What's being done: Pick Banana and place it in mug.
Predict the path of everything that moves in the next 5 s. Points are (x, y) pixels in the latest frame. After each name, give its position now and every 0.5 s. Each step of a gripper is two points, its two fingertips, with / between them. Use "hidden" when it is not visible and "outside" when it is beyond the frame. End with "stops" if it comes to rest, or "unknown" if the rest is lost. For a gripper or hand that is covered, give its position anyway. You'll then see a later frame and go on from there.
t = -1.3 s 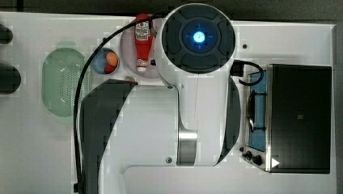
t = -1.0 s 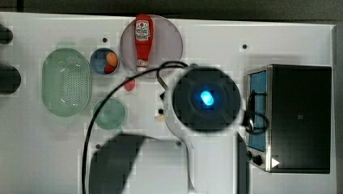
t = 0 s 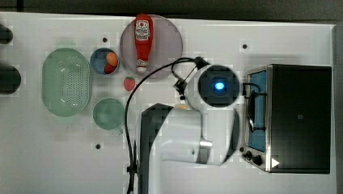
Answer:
peeled yellow banana: (174, 114) hidden hidden hidden (177, 113) (176, 110) hidden hidden (86, 134) hidden hidden
gripper: (208, 109)/(185, 92) (199, 119)/(176, 113) (193, 113)/(171, 109) (187, 122)/(172, 120) (184, 116)/(173, 115) (188, 99)/(174, 97) (166, 108)/(150, 105) (107, 114)/(92, 110) (92, 122)/(79, 119) (112, 126)/(99, 120) (109, 122)/(86, 111)

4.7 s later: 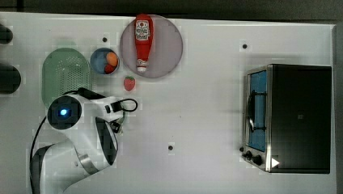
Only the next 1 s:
gripper: (114, 126)/(95, 117) (114, 117)/(89, 105) (150, 104)/(124, 83)

